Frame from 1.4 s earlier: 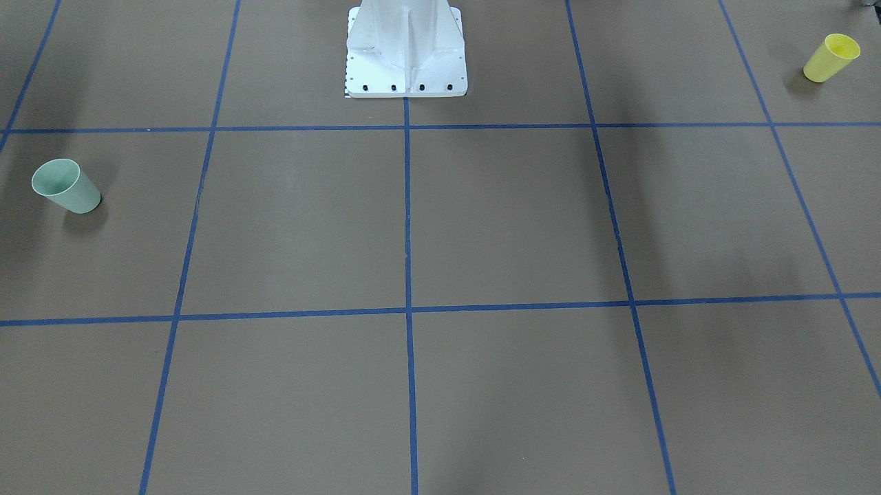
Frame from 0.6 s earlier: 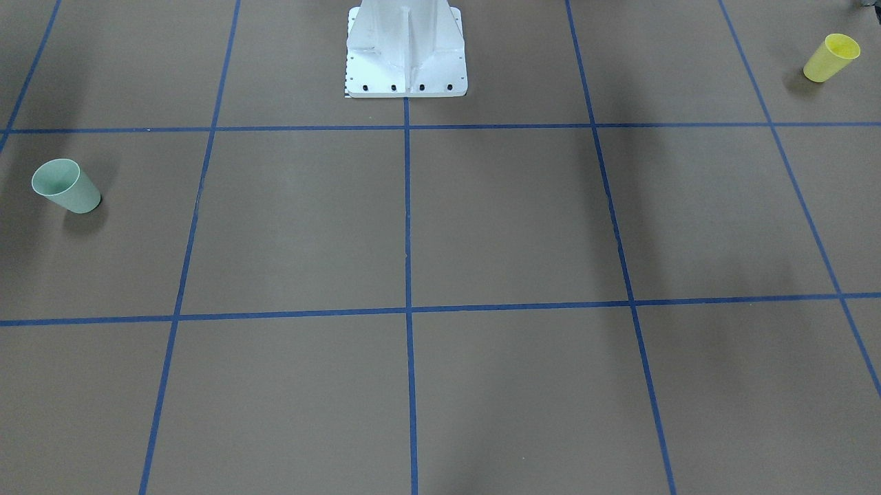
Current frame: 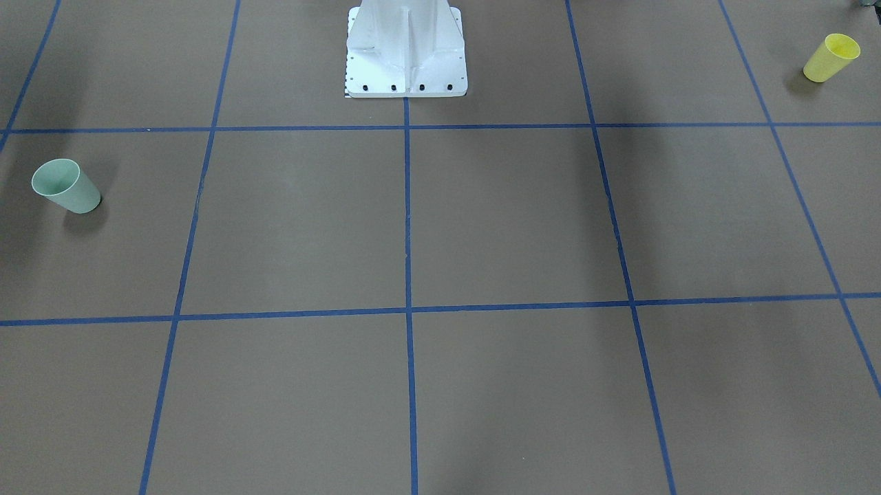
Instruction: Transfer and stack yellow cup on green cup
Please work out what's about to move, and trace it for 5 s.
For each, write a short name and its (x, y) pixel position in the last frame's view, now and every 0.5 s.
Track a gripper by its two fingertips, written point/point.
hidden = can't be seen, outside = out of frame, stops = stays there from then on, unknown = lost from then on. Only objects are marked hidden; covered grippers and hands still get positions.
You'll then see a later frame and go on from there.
robot's left gripper: outside outside outside outside outside outside outside outside (838, 35)/(851, 81) (814, 44)/(837, 80) (835, 37)/(860, 69)

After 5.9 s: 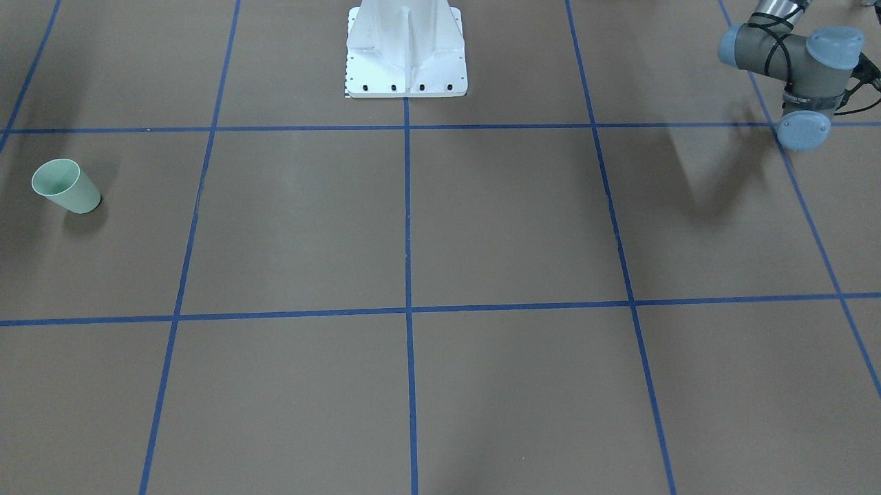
yellow cup: hidden hidden hidden (830, 58) (830, 58) (830, 55) (831, 50) (837, 40) hidden hidden hidden
robot's left gripper: (807, 52)/(833, 79) (802, 59)/(830, 84) (813, 56)/(842, 79) (822, 45)/(856, 63) (819, 43)/(853, 60) (815, 44)/(848, 60) (818, 44)/(842, 58) (824, 33)/(845, 49) (872, 30)/outside outside outside

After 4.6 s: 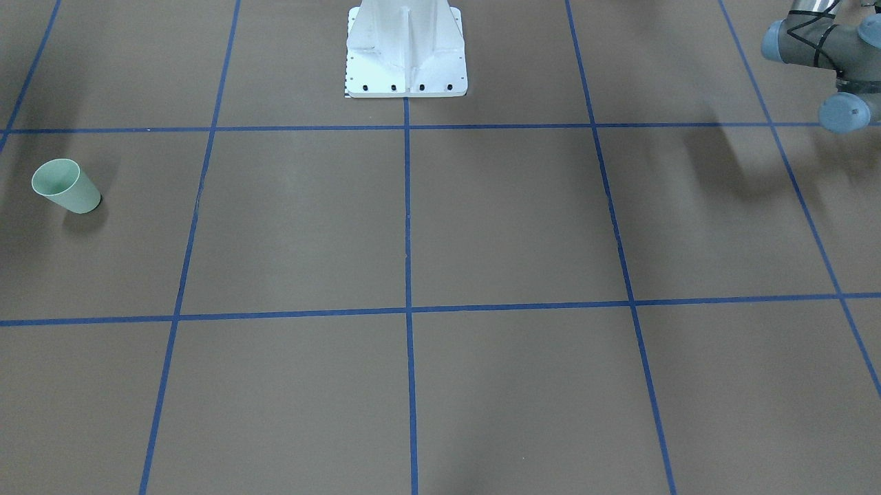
yellow cup: hidden hidden hidden hidden hidden hidden hidden (683, 220) (592, 219) (533, 219) (497, 219)
robot's left gripper: outside outside outside outside outside outside/(872, 196) (840, 234)/(801, 207) (673, 243)/(646, 206) (568, 241)/(550, 202) (523, 254)/(506, 215) (503, 248)/(489, 212)
robot's right gripper: outside outside outside outside outside outside outside outside outside (149, 189)/(95, 213) (286, 174)/(229, 196)

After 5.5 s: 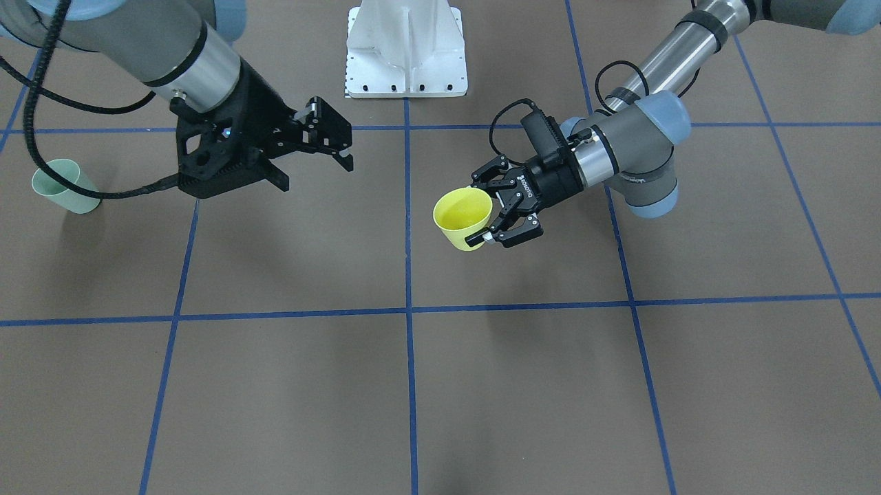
yellow cup: (463, 219) (431, 201) (422, 193) (417, 186) (413, 181) (414, 181) (414, 180) (409, 185) (403, 192) (346, 220) (276, 247)
robot's left gripper: (467, 240)/(454, 208) (436, 223)/(423, 193) (420, 205)/(408, 174) (418, 200)/(406, 169) (422, 203)/(409, 172) (424, 203)/(411, 172) (421, 201)/(409, 170) (424, 201)/(411, 170) (438, 206)/(421, 165) (442, 208)/(423, 167) (459, 239)/(433, 200)
robot's right gripper: (361, 166)/(300, 184) (421, 164)/(361, 180) (435, 169)/(376, 184) (426, 179)/(368, 192) (426, 166)/(368, 182) (418, 173)/(365, 186) (420, 173)/(372, 186) (407, 180)/(396, 183) (390, 191)/(387, 192) (346, 215)/(343, 215) (255, 251)/(252, 252)

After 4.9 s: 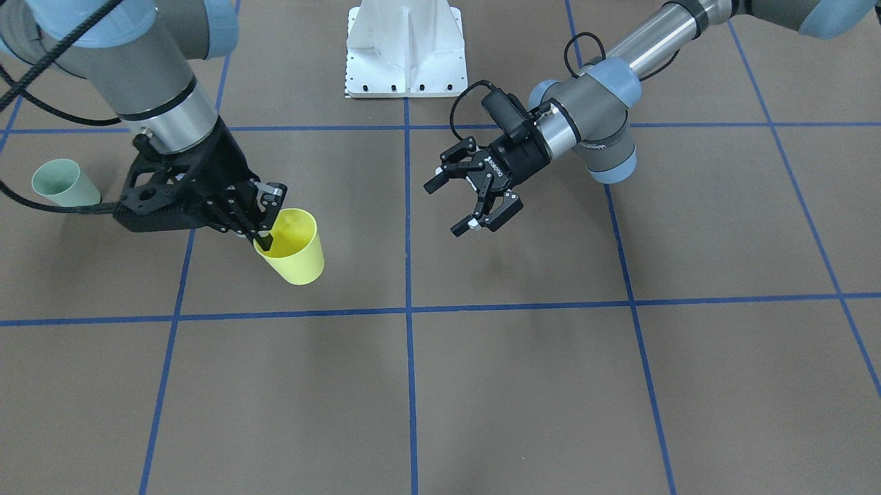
yellow cup: (292, 246) (201, 252) (110, 259) (19, 265) hidden hidden (0, 177) (13, 165) (29, 151) (37, 153) (38, 156)
robot's left gripper: (455, 231)/(430, 192) (494, 276)/(461, 239) (611, 321)/(564, 290) (752, 316)/(692, 291) outside/(832, 249) outside outside stops
robot's right gripper: (274, 245)/(271, 245) (177, 275)/(174, 275) (86, 283)/(83, 283) outside outside outside outside outside (5, 148)/(2, 148) (11, 151)/(9, 151) (10, 155)/(7, 156)

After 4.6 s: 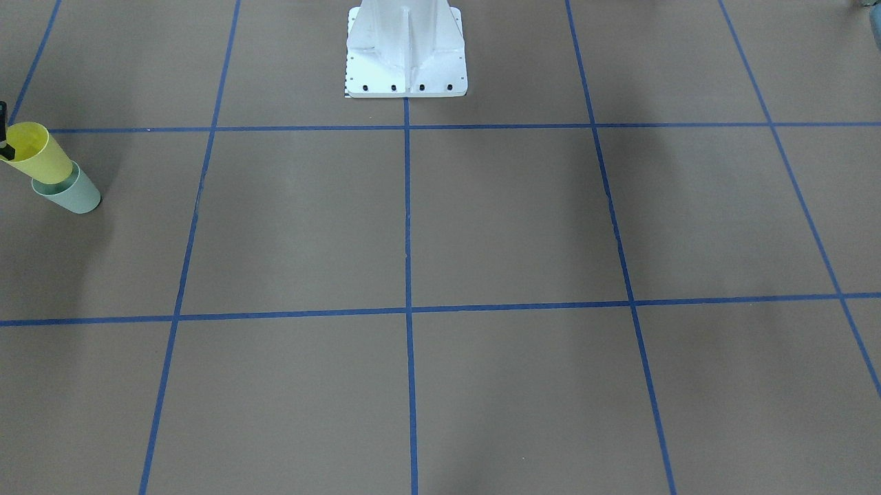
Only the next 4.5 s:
yellow cup: (38, 154) (38, 157) (43, 163) (52, 171) (60, 178) stops
robot's right gripper: (10, 152)/(8, 153) (10, 157)/(8, 158) (14, 165)/(11, 166) (28, 162)/outside outside outside outside stops

